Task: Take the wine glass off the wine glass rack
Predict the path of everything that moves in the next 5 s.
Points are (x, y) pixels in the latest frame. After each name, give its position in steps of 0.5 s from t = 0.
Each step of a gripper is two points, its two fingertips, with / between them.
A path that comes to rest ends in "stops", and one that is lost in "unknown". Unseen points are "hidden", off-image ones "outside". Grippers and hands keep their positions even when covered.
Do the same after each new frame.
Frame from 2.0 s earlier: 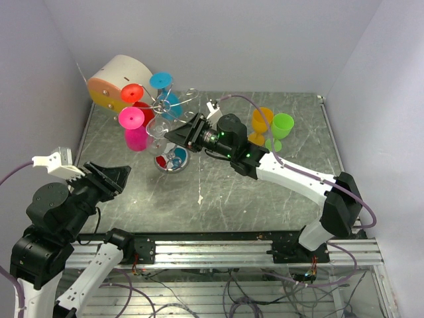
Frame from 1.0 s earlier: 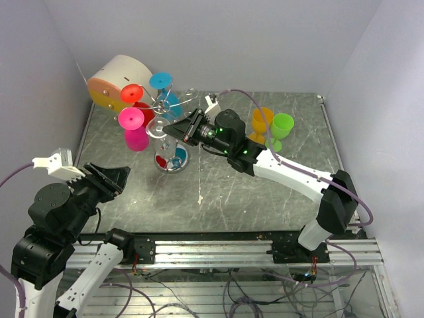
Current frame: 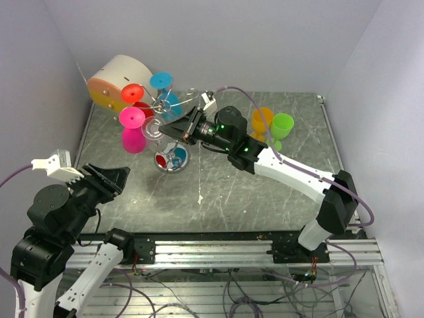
clear wine glass: (156, 139) (154, 136) (164, 133) (176, 131) (198, 127) (229, 109) (211, 106) (200, 111) (209, 112) (210, 114) (203, 120)
robot's left gripper: (119, 171)/(127, 167) (119, 172)/(127, 167) (119, 172)/(127, 168) (121, 171)/(129, 166) (136, 150)/(144, 145) (167, 138)/(173, 132) (181, 138)/(184, 130) (179, 142)/(181, 134) (178, 146)/(180, 138) (180, 149)/(182, 140) (183, 148)/(183, 148)
robot's right gripper: (160, 128)/(160, 129) (156, 126)/(156, 126) (161, 120)/(162, 121) (179, 118)/(179, 119) (205, 134)/(206, 134) (220, 128)/(221, 127) (200, 145)/(201, 144) (189, 152)/(190, 151) (196, 152)/(197, 150) (194, 155)/(195, 153) (188, 156)/(189, 154)

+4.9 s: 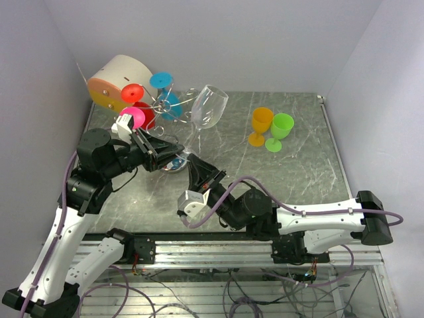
clear wine glass: (205, 116) (194, 136) (182, 151) (179, 155) (179, 156) (182, 150) (190, 140) (270, 81) (297, 85) (304, 113) (299, 114)
robot's left gripper: (183, 149)/(183, 148) (181, 153)/(181, 153) (152, 166)/(152, 166) (140, 174)/(140, 174) (143, 167)/(143, 167) (148, 162)/(148, 162) (147, 159)/(151, 158) (142, 158)/(149, 155) (141, 159)/(148, 157) (143, 164)/(150, 162) (137, 165)/(145, 162)
robot's right gripper: (187, 156)/(188, 155) (206, 160)/(210, 155) (240, 149)/(241, 148) (223, 117)/(232, 111) (212, 136)/(214, 127) (205, 142)/(206, 133) (199, 132)/(200, 131) (278, 69)/(280, 69) (322, 99)/(324, 100) (316, 113)/(318, 114) (307, 117)/(309, 117)

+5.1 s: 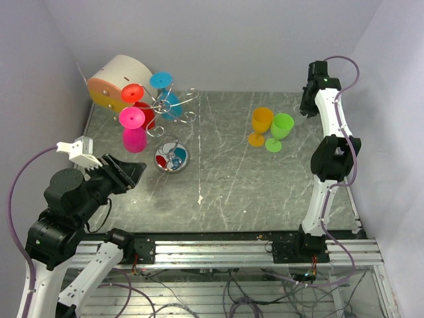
robot's left gripper: (136, 165)/(144, 163) (130, 165)/(139, 161) (126, 164)/(135, 160) (129, 136)/(140, 129) (143, 105)/(153, 99) (103, 96)/(110, 87) (120, 135)/(125, 128) (123, 128)/(128, 121) (127, 122)/(128, 120) (128, 119)/(128, 119) (126, 117)/(126, 117)
robot's right gripper: (305, 116)/(308, 117) (301, 108)/(311, 110) (302, 98)/(312, 101) (257, 105)/(263, 105) (262, 110)/(268, 109) (263, 113)/(269, 112) (260, 115)/(266, 114) stops

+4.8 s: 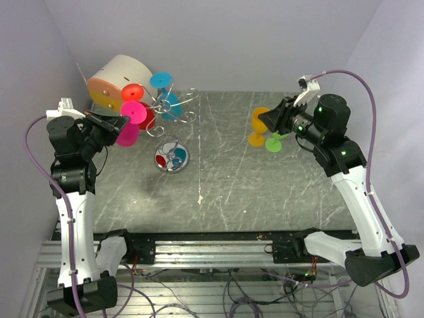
pink wine glass: (130, 125) (125, 128) (123, 123) (128, 119) (135, 122) (139, 126) (133, 116) (133, 92) (143, 76) (149, 76) (157, 93)
robot's left gripper: (127, 117)/(127, 117) (121, 119)/(121, 119) (119, 113)/(119, 113) (124, 108)/(124, 108) (132, 112)/(132, 112) (132, 115)/(132, 115) (120, 107)/(120, 107) (120, 89)/(120, 89) (111, 83)/(111, 83) (115, 108)/(115, 108) (125, 123)/(125, 123)
robot's right gripper: (259, 115)/(265, 114) (259, 115)/(265, 114) (259, 114)/(265, 113) (259, 114)/(265, 113) (259, 115)/(264, 114) (259, 116)/(264, 115) (258, 116)/(264, 115) (243, 113)/(247, 110) (229, 96)/(225, 86) (215, 87)/(203, 76) (201, 104)/(188, 91)

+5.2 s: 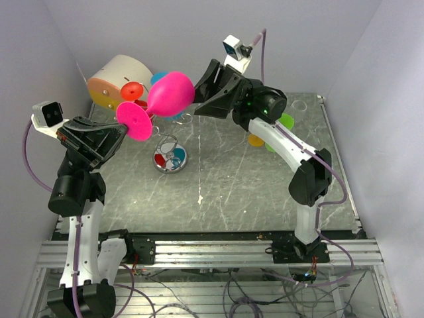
pink wine glass: (160, 102) (177, 93) (266, 26) (301, 70) (331, 128) (312, 137) (300, 140) (298, 138) stops
robot's left gripper: (127, 123)/(127, 123) (132, 120)/(125, 124) (135, 106)/(135, 104) (110, 107)/(117, 103) (114, 109)/(121, 105) (114, 110)/(121, 106) stops
robot's right gripper: (194, 110)/(183, 99) (196, 111)/(194, 109) (263, 47)/(264, 46) (338, 93)/(340, 94) (320, 127)/(321, 127) (303, 133)/(304, 133) (292, 133)/(294, 134) (297, 126)/(302, 128) (299, 122)/(304, 123) (294, 125)/(303, 127) (295, 131)/(303, 132)

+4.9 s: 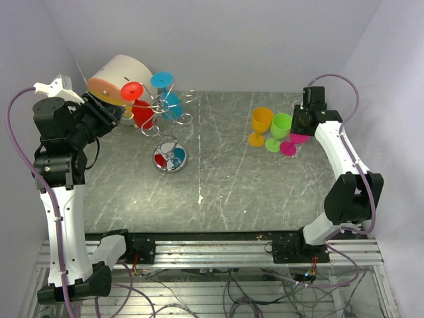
red wine glass: (139, 107) (139, 107) (139, 107) (139, 107) (139, 107) (139, 107) (139, 107) (139, 107) (138, 107) (135, 102) (137, 96)
robot's left gripper: (116, 113)/(123, 108) (116, 113)/(123, 108) (116, 113)/(123, 108) (115, 112)/(122, 107) (104, 106)/(111, 99) (114, 102)/(116, 97) (114, 92)/(116, 87) (118, 97)/(120, 92) (123, 96)/(124, 93) (123, 90)/(123, 90) (126, 85)/(126, 85)
robot's right gripper: (294, 131)/(303, 132) (295, 133)/(300, 133) (297, 133)/(304, 134) (303, 118)/(312, 120) (302, 102)/(310, 104) (295, 105)/(303, 107) stops

